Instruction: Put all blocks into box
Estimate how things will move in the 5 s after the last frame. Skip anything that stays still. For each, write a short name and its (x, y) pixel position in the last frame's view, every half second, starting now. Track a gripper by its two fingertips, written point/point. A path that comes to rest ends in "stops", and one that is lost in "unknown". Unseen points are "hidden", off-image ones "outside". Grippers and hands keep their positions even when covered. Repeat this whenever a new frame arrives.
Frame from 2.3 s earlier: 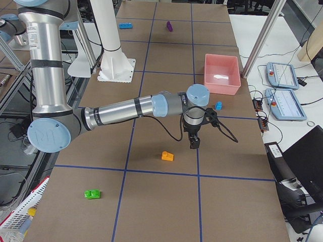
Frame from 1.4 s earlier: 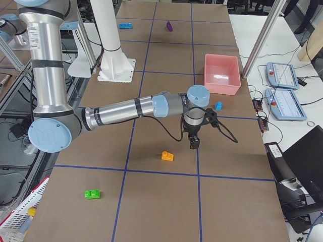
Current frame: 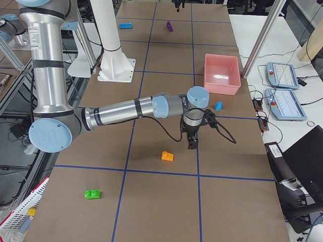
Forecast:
purple block: (170, 26) (170, 26) (170, 26) (170, 26) (170, 26) (170, 26) (177, 27) (188, 35) (200, 46) (211, 62) (221, 76)
robot's left gripper: (182, 9)/(178, 13) (180, 15)/(173, 18) (176, 20)/(168, 22) (173, 23)/(165, 24) (172, 25)/(165, 26) (171, 26)/(167, 27) (173, 27)/(170, 27) (186, 33)/(184, 34) (195, 45)/(195, 47) (205, 53)/(205, 55) (211, 55)/(211, 58)
robot's right gripper: (184, 133)/(190, 148) (184, 132)/(190, 147) (184, 132)/(190, 147) (184, 132)/(190, 146) (184, 131)/(190, 146) (183, 131)/(189, 146) (183, 129)/(189, 144) (186, 126)/(192, 141) (186, 126)/(193, 140) (190, 123)/(196, 136) (196, 114)/(201, 127)

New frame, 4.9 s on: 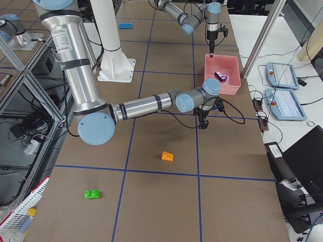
small blue block: (219, 106) (219, 106) (219, 106) (219, 106) (219, 106) (219, 106) (220, 95) (221, 81) (221, 73) hidden hidden
robot's left gripper: (211, 56)/(211, 58) (212, 49)/(213, 53) (205, 41)/(205, 44) (202, 40)/(202, 43) (202, 40)/(202, 43) (202, 40)/(202, 43) (201, 38)/(201, 41) (195, 33)/(194, 36) (190, 30)/(189, 33) (184, 26)/(184, 30) (179, 23)/(179, 27)
robot's right gripper: (194, 116)/(200, 128) (203, 108)/(207, 120) (214, 100)/(216, 110) (219, 97)/(221, 106) (220, 101)/(221, 109) (220, 104)/(221, 107) (225, 81)/(225, 85) (220, 69)/(220, 72) (222, 68)/(222, 73) (221, 68)/(220, 78) (214, 96)/(212, 108)

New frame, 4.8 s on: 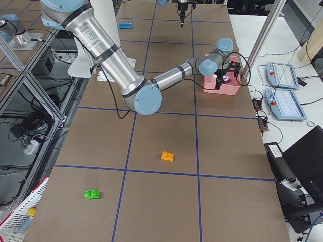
orange block: (168, 156) (168, 156) (168, 156) (169, 154) (174, 145) (179, 136) (198, 100) (211, 76) (214, 73) (215, 73) (214, 76)
robot's left gripper: (181, 24)/(181, 28) (178, 22)/(178, 27) (177, 22)/(178, 27) (177, 22)/(177, 27) (174, 23)/(175, 27) (166, 22)/(166, 27) (163, 22)/(162, 27) (160, 18)/(159, 23) (156, 14)/(155, 19) (151, 15)/(151, 20) (145, 21)/(145, 26)
robot's right gripper: (219, 80)/(217, 91) (202, 117)/(200, 130) (179, 143)/(177, 156) (173, 147)/(170, 160) (169, 148)/(167, 160) (176, 141)/(176, 146) (202, 95)/(202, 99) (217, 71)/(216, 74) (220, 69)/(219, 72) (217, 71)/(216, 74) (218, 66)/(216, 74)

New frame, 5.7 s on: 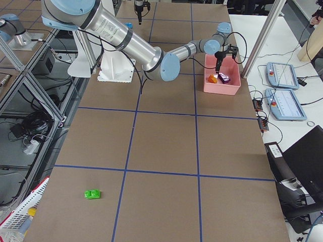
long blue block: (126, 26) (126, 26) (126, 26) (126, 26) (126, 27) (129, 29) (132, 31) (139, 34) (153, 36) (176, 36) (195, 40)
robot's left gripper: (139, 21)/(139, 26) (132, 23)/(133, 28) (130, 24)/(130, 29) (129, 27)/(129, 29) (128, 27)/(129, 29) (129, 25)/(129, 27) (134, 30)/(134, 31) (142, 34)/(143, 35) (157, 36)/(158, 37) (181, 33)/(182, 35) (207, 36)/(209, 38)
robot's right gripper: (219, 65)/(217, 73) (227, 59)/(224, 68) (228, 62)/(225, 72) (219, 80)/(219, 91) (215, 88)/(214, 99) (199, 103)/(198, 115) (184, 118)/(184, 131) (168, 133)/(168, 146) (152, 145)/(151, 160) (135, 159)/(133, 175) (114, 171)/(110, 188)

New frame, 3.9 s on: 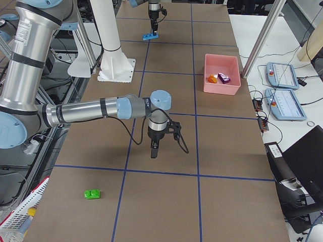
long blue block: (150, 36) (174, 36) (194, 39) (207, 47) (220, 55) (222, 63) (218, 68) (214, 71) stops
robot's left gripper: (155, 36)/(156, 37) (178, 33)/(180, 35) (205, 36)/(207, 37) (220, 44)/(223, 45) (223, 53)/(226, 53) (224, 56)/(227, 56) (223, 53)/(233, 54) (223, 51)/(234, 52) stops
robot's right gripper: (153, 144)/(153, 159) (137, 157)/(135, 173) (117, 170)/(113, 188) (104, 173)/(99, 191) (101, 176)/(95, 194) (97, 180)/(90, 199) (95, 182)/(89, 200) (95, 180)/(91, 199) (95, 183)/(92, 202) (99, 183)/(94, 201) (102, 182)/(97, 201)

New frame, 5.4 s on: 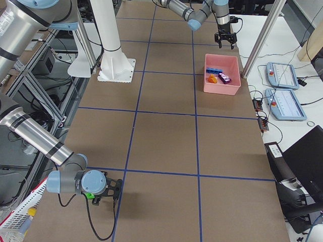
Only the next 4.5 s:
green block: (92, 194) (92, 194) hidden hidden (145, 151) (170, 122) (197, 91) (210, 79) (219, 74) (223, 82)
robot's left gripper: (221, 49)/(232, 49) (221, 48)/(232, 49) (221, 47)/(232, 48) (222, 46)/(233, 46) (221, 40)/(231, 42) (213, 30)/(218, 33) (209, 28)/(212, 33) (207, 29)/(211, 34) (207, 28)/(210, 33) (201, 25)/(202, 30)
robot's right gripper: (104, 180)/(99, 198) (99, 180)/(95, 197) (94, 185)/(91, 197) (98, 184)/(96, 191) (138, 153)/(137, 159) (175, 122)/(174, 127) (197, 89)/(197, 94) (211, 72)/(210, 75) (219, 72)/(218, 76) (222, 65)/(220, 73)

